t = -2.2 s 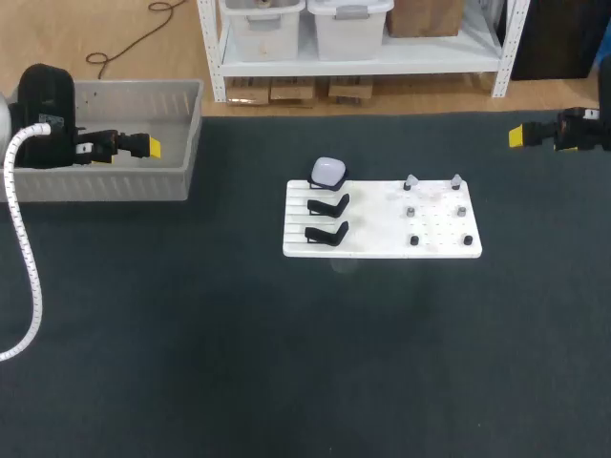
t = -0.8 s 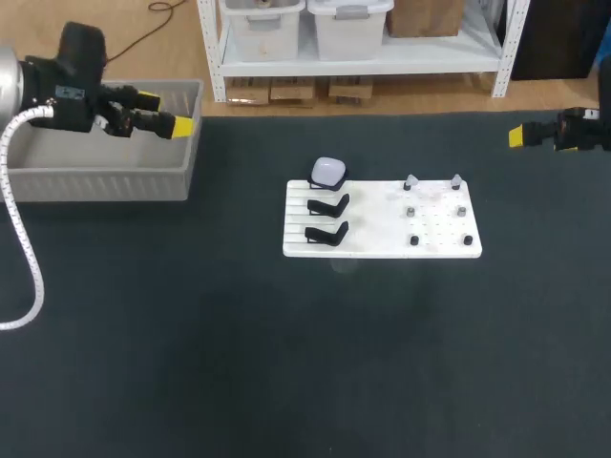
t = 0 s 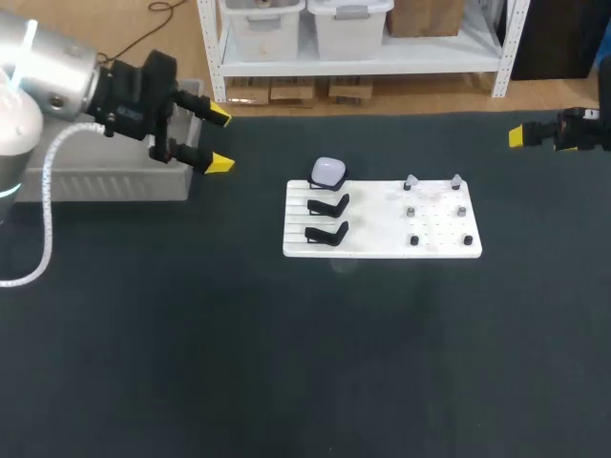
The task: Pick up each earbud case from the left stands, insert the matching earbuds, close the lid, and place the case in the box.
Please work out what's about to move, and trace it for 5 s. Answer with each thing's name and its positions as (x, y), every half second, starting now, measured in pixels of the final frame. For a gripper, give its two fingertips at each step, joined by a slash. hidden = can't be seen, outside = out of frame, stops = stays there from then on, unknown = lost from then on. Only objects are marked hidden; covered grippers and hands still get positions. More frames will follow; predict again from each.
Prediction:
robot's left gripper: (228, 122)/(230, 163) (237, 123)/(233, 160) (256, 127)/(253, 165) (277, 140)/(275, 174) (297, 152)/(295, 186) (307, 159)/(307, 191) (313, 157)/(312, 187) (318, 158)/(317, 181) (322, 158)/(321, 182) (325, 164)/(323, 182) (326, 165)/(324, 182)

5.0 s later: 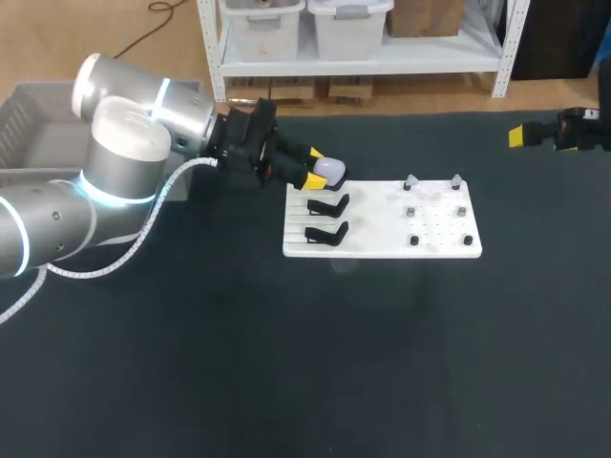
lavender earbud case: (328, 171) (328, 155) (327, 139) (327, 123) (327, 125) (330, 128) (345, 139) (341, 145) (341, 152) stops
robot's left gripper: (326, 165)/(324, 182) (326, 170)/(325, 179) (320, 135)/(318, 144) (327, 121)/(324, 131) (328, 124)/(325, 133) (327, 125)/(325, 135) (345, 138)/(343, 148) (341, 143)/(340, 153) (340, 149)/(339, 160) stops
robot's right gripper: (513, 142)/(555, 145) (513, 142)/(555, 145) (513, 142)/(555, 145) (513, 142)/(555, 145) (513, 142)/(555, 145) (513, 142)/(555, 145) (472, 138)/(513, 133) (414, 180)/(455, 173) (388, 186)/(427, 176) (362, 174)/(404, 160) (343, 169)/(387, 155)

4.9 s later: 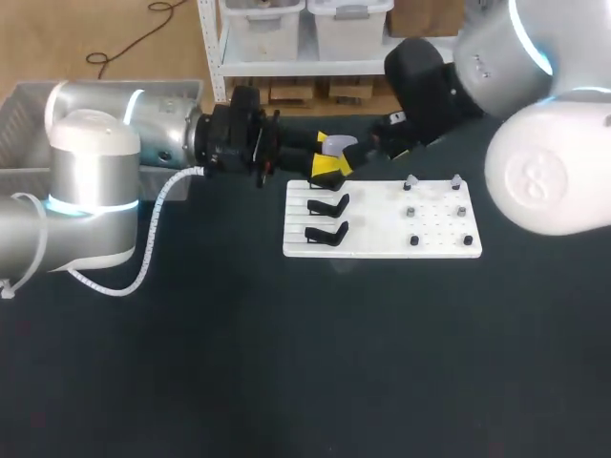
robot's right gripper: (345, 169)/(388, 155) (342, 165)/(386, 153) (343, 157)/(388, 148) (347, 141)/(393, 131) (352, 133)/(398, 124) (355, 165)/(400, 156) (349, 159)/(394, 149) (349, 138)/(394, 128) (402, 138)/(450, 114) (452, 170)/(507, 147) (449, 172)/(504, 156)

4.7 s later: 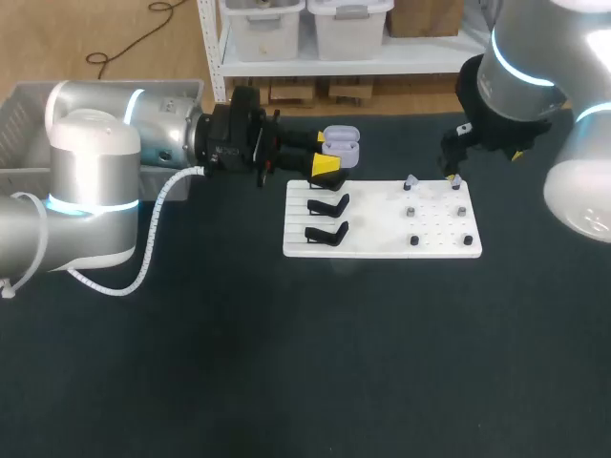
robot's right gripper: (453, 175)/(508, 157) (449, 171)/(503, 154) (447, 171)/(501, 151) (444, 181)/(498, 164) (447, 179)/(476, 170) (449, 182)/(472, 177) (448, 180)/(467, 175) (451, 180)/(467, 176) (452, 184)/(467, 180) (455, 184)/(465, 181) (460, 168)/(470, 166)

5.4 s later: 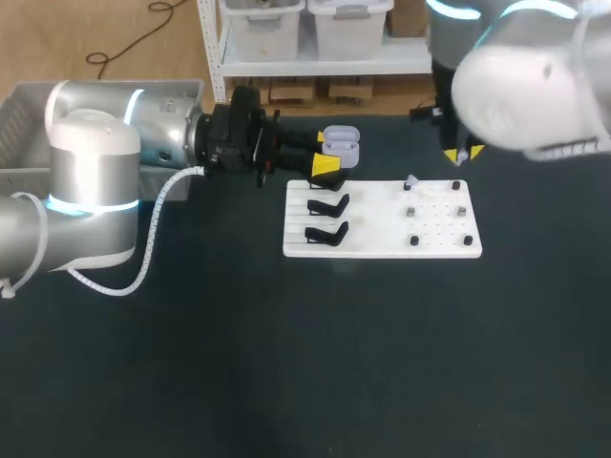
lavender earbud: (462, 156) (471, 148) (467, 137) (455, 128) (443, 126) (423, 110) (384, 119) (354, 131) (345, 131) (344, 128) (340, 131)
robot's right gripper: (458, 158)/(469, 156) (467, 150)/(478, 149) (469, 132)/(481, 131) (439, 127)/(452, 127) (441, 128)/(454, 128) (425, 108)/(437, 110) (385, 120)/(396, 122) (352, 131)/(363, 133) (344, 131)/(355, 132) (343, 125)/(353, 127) (338, 130)/(347, 133)

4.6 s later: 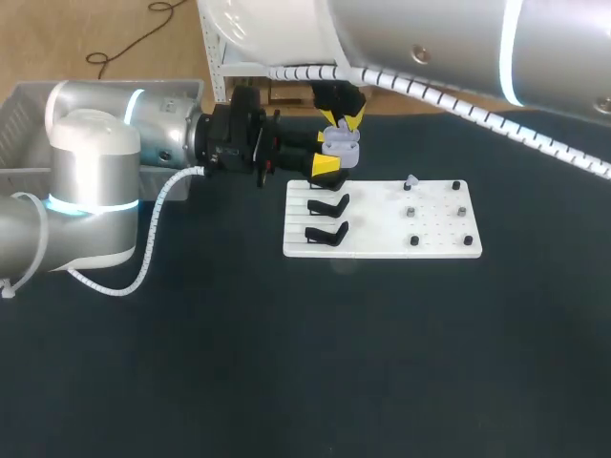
lavender earbud: (344, 127) (339, 132) (340, 135) (344, 138) (346, 142) stops
robot's right gripper: (344, 126)/(354, 128) (338, 130)/(347, 133) (341, 137)/(350, 140) (345, 139)/(354, 142) (348, 142)/(357, 145) (334, 123)/(365, 134) (328, 118)/(380, 138) (324, 141)/(377, 164) (336, 151)/(384, 173) (340, 152)/(388, 174) (336, 107)/(396, 131)

